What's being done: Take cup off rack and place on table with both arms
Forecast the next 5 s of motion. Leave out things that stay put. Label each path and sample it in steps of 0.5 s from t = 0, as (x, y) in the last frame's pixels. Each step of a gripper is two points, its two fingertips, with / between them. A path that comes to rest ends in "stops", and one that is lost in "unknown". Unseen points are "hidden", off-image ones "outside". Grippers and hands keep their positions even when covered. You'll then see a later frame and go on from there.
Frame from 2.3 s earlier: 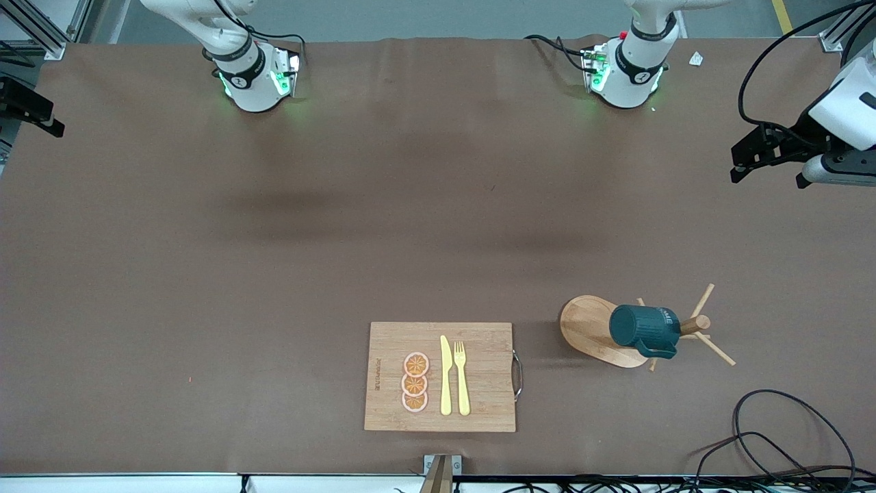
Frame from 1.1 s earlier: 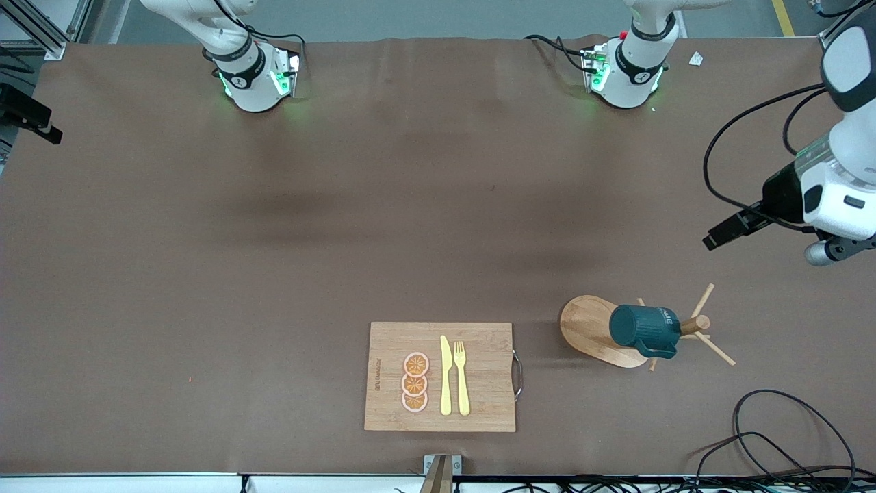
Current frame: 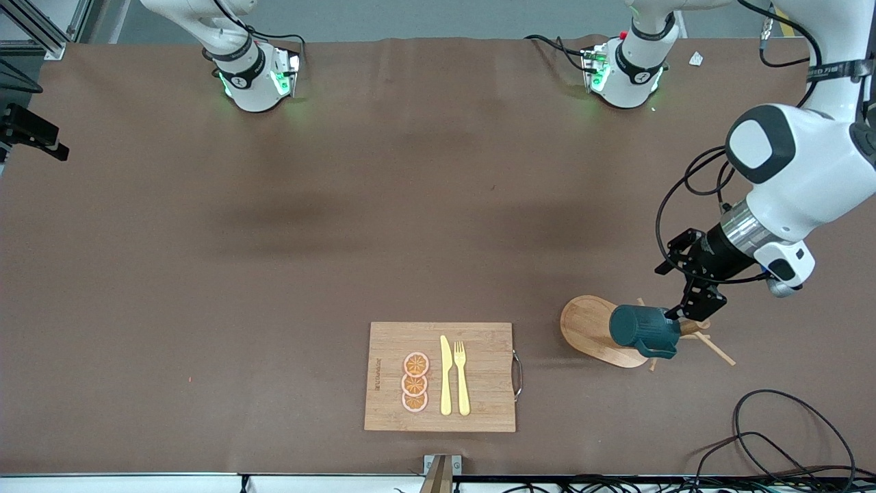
dark teal cup: (645, 330) (645, 330) (645, 330) (645, 330) (630, 326) (553, 302) (470, 281) (426, 279) (406, 268) (396, 256) (386, 245)
robot's left gripper: (670, 316)/(659, 275) (665, 333)/(649, 292) (657, 339)/(641, 298) (647, 346)/(630, 308) (634, 345)/(619, 311) (575, 315)/(571, 281) (446, 284)/(471, 265) (405, 281)/(439, 271) (393, 269)/(425, 263) (388, 268)/(419, 264) (371, 246)/(405, 244)

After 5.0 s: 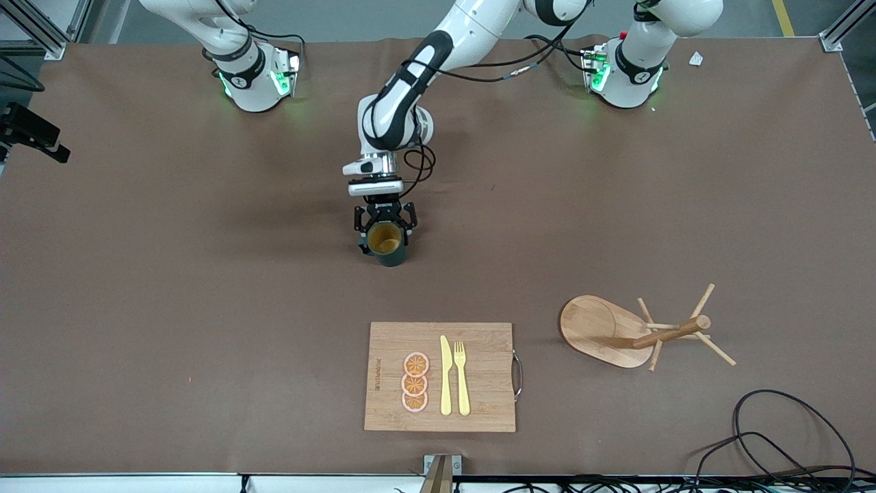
dark teal cup: (386, 245) (386, 245) (386, 245) (386, 245) (386, 245) (386, 245) (386, 245) (386, 245) (391, 244) (381, 244) (323, 255)
robot's left gripper: (372, 247)/(406, 245) (365, 218)/(399, 213) (352, 176)/(391, 164) (448, 215)/(498, 194) (608, 273)/(662, 253) (720, 242)/(782, 228) (773, 204)/(832, 200) (747, 187)/(806, 185) (751, 185)/(810, 182) stops
robot's right gripper: (7, 156)/(65, 158) (9, 157)/(68, 158) (82, 208)/(134, 206) (214, 226)/(258, 236) (292, 221)/(331, 235) (336, 236)/(375, 237) (350, 244)/(387, 239) (359, 243)/(389, 237) (369, 244)/(373, 243) (363, 243)/(367, 242) (300, 252)/(304, 252)

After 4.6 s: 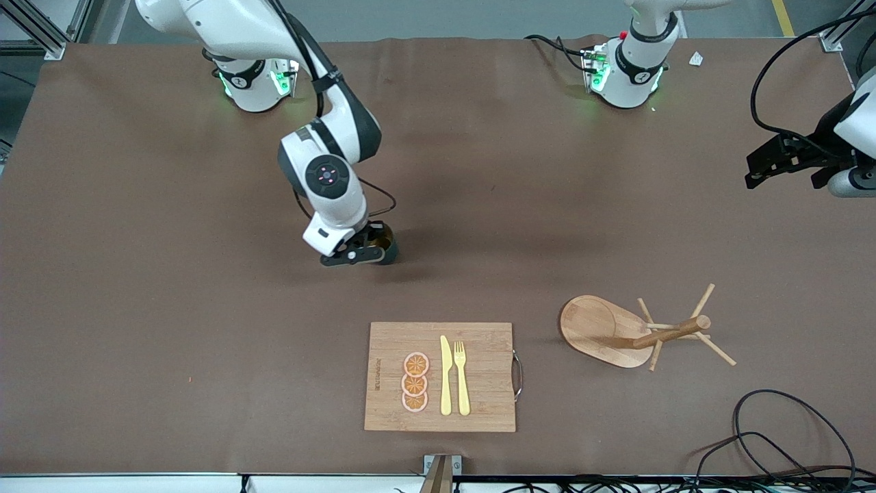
dark teal cup: (379, 244) (311, 257) (241, 263) (181, 257) (177, 255) (189, 256) stops
robot's left gripper: (750, 184)/(811, 184) (755, 182)/(816, 181) (757, 179)/(819, 178) (779, 180)/(842, 177) (775, 179)/(837, 177) (768, 178)/(830, 177) (749, 182)/(809, 181) (750, 183)/(810, 182) (730, 169)/(791, 171) stops
robot's right gripper: (356, 243)/(360, 243) (286, 254)/(290, 254) (215, 260)/(219, 260) (145, 255)/(149, 255) (148, 253)/(152, 253) (161, 255)/(165, 255) (164, 254)/(173, 253) (138, 252)/(175, 249) (117, 240)/(159, 239) (69, 207)/(118, 209) (39, 198)/(94, 199)

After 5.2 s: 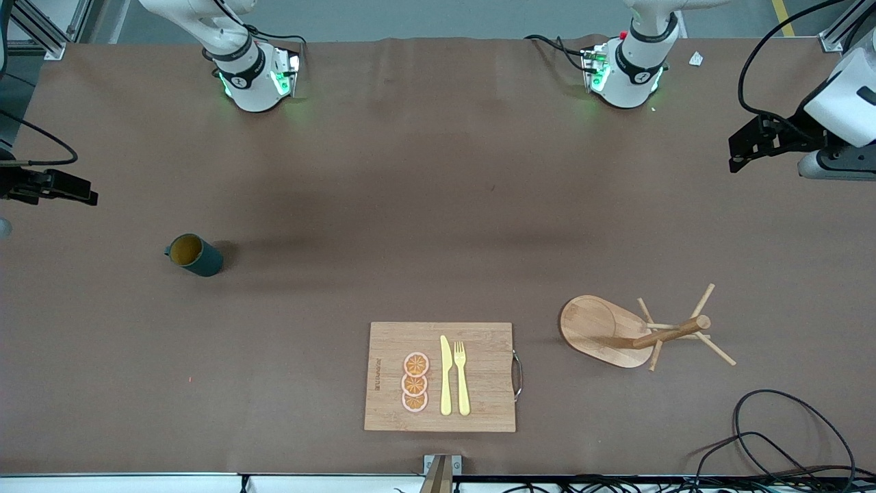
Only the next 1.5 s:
robot's right gripper: (39, 199)/(94, 199) (40, 195)/(94, 196) (35, 184)/(90, 188) (30, 165)/(86, 168)

